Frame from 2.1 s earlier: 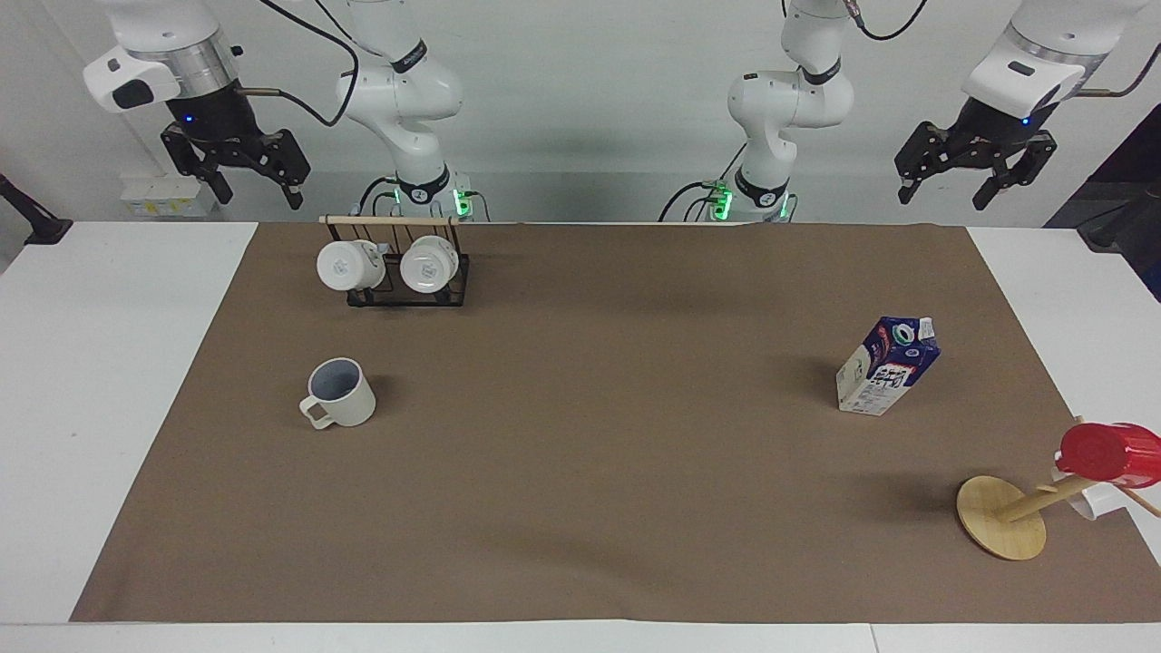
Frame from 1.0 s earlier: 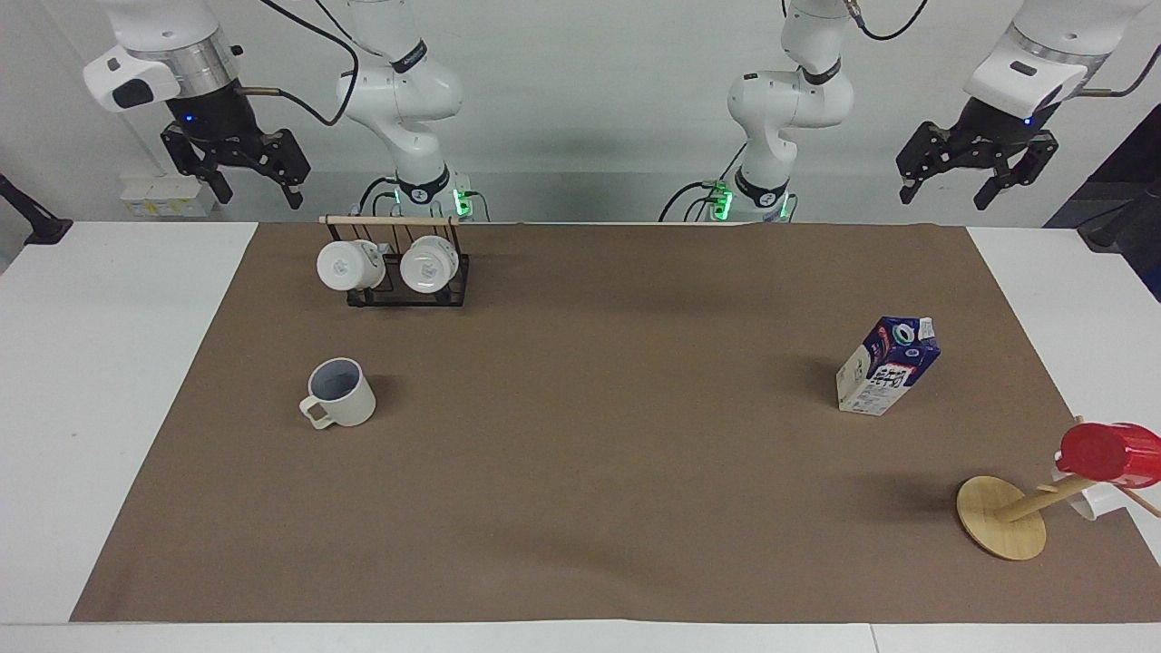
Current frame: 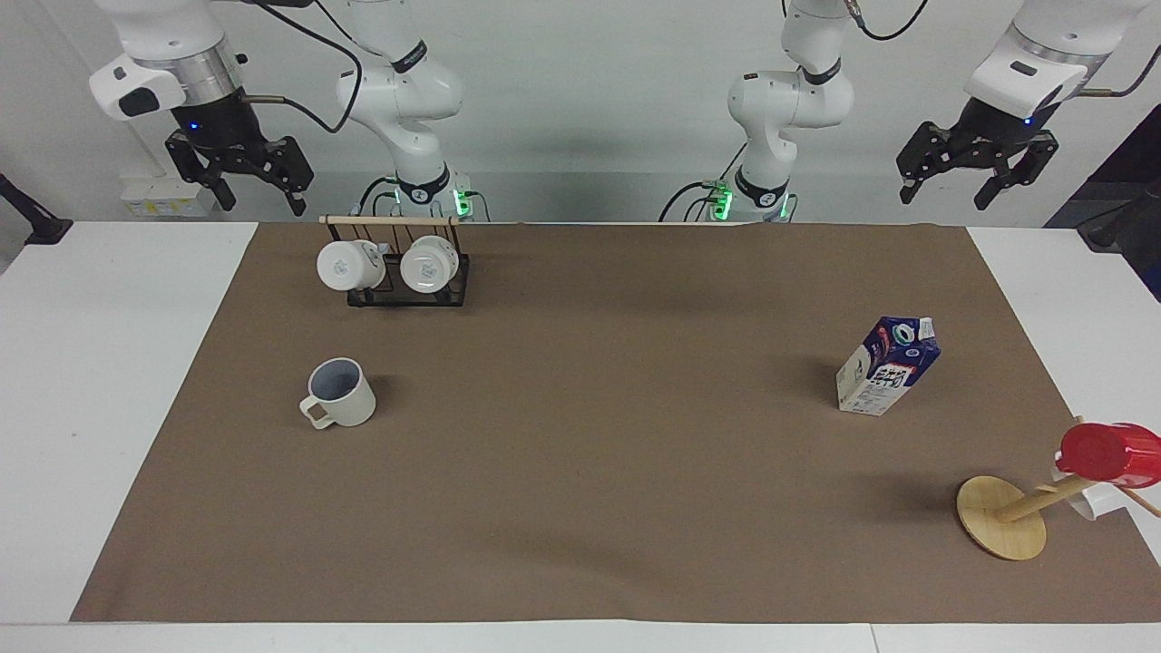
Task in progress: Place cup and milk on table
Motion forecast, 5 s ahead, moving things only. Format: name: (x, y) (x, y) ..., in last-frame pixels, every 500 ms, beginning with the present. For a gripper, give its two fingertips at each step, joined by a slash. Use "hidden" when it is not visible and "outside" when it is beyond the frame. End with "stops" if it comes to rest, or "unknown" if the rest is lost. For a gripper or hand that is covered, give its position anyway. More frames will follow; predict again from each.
white cup with dark interior: (339, 392) (339, 392) (339, 392) (339, 392) (340, 393) (341, 395) (351, 404) (419, 389) (492, 369) (527, 359) (545, 361)
robot's right gripper: (232, 207)/(298, 212) (274, 287)/(337, 289) (320, 360)/(377, 361) (337, 379)/(390, 379) (344, 389)/(396, 390) (361, 396)/(378, 397) (371, 402)/(373, 402) (440, 390)/(443, 390) (524, 367)/(526, 368) (553, 359)/(556, 360) (569, 363)/(571, 364)

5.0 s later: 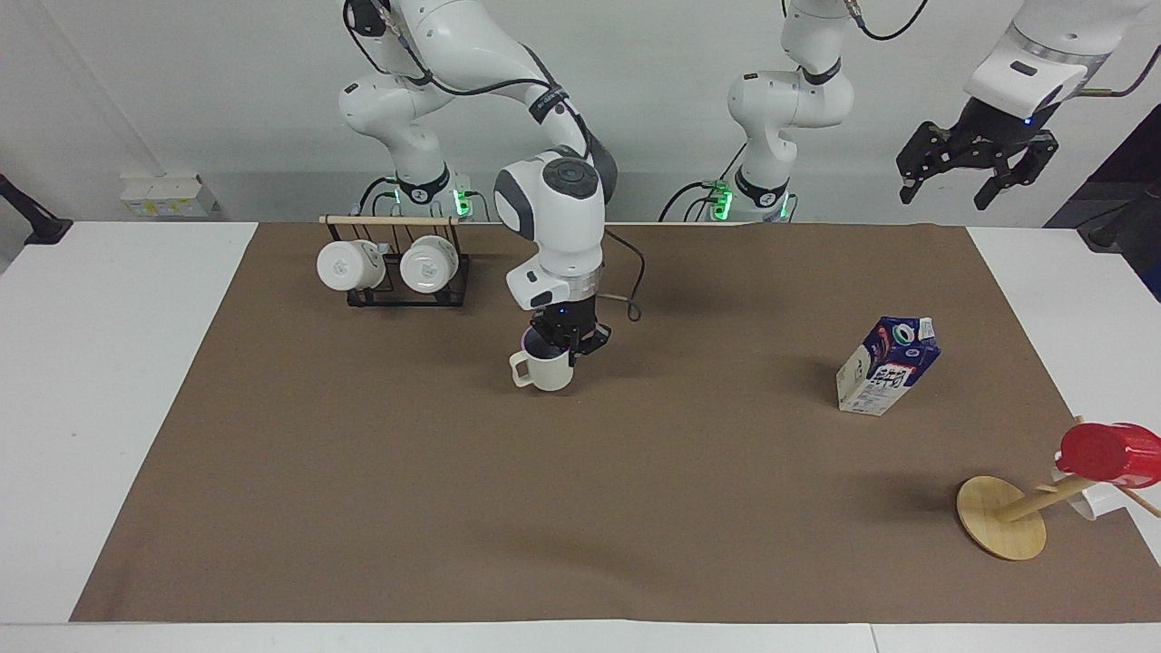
robot's left gripper: (908, 200)/(978, 204) (908, 200)/(978, 204) (908, 200)/(978, 204) (909, 200)/(978, 204) (920, 208)/(991, 212) (928, 260)/(996, 264) (905, 304)/(967, 308) (892, 328)/(953, 331) (879, 341)/(937, 345) (874, 343)/(931, 347) (882, 350)/(937, 355)
robot's right gripper: (568, 363)/(571, 364) (580, 366)/(582, 367) (581, 367)/(584, 368) (562, 361)/(601, 371) (531, 351)/(582, 362) (449, 308)/(506, 312) (345, 272)/(405, 274) (266, 225)/(329, 228) (246, 193)/(311, 197) stops

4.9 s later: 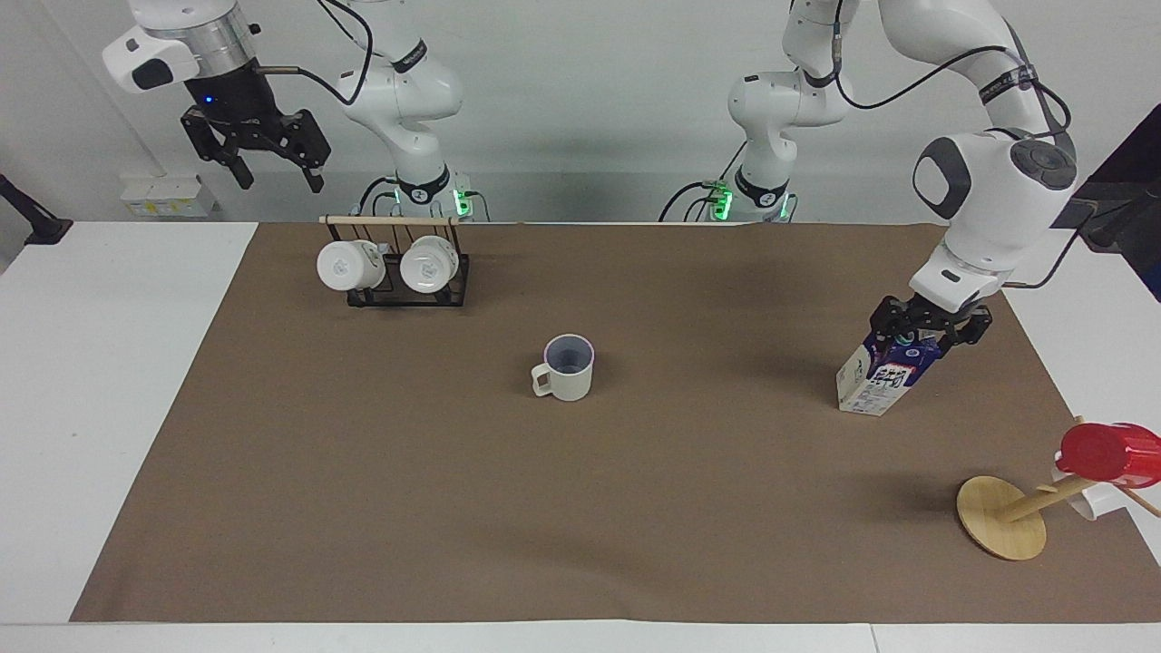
blue and white milk carton: (887, 365) (893, 368) (845, 351) (735, 334) (676, 334) (661, 358) (654, 363) stops
robot's left gripper: (881, 349)/(937, 355) (894, 353)/(921, 356) (849, 334)/(874, 337) (733, 318)/(756, 319) (670, 316)/(693, 315) (655, 345)/(677, 343) (642, 345)/(687, 341) (651, 339)/(706, 333) (756, 284)/(818, 282) (869, 243)/(936, 250) (899, 215)/(969, 222)
robot's right gripper: (250, 185)/(316, 188) (221, 182)/(285, 188) stops

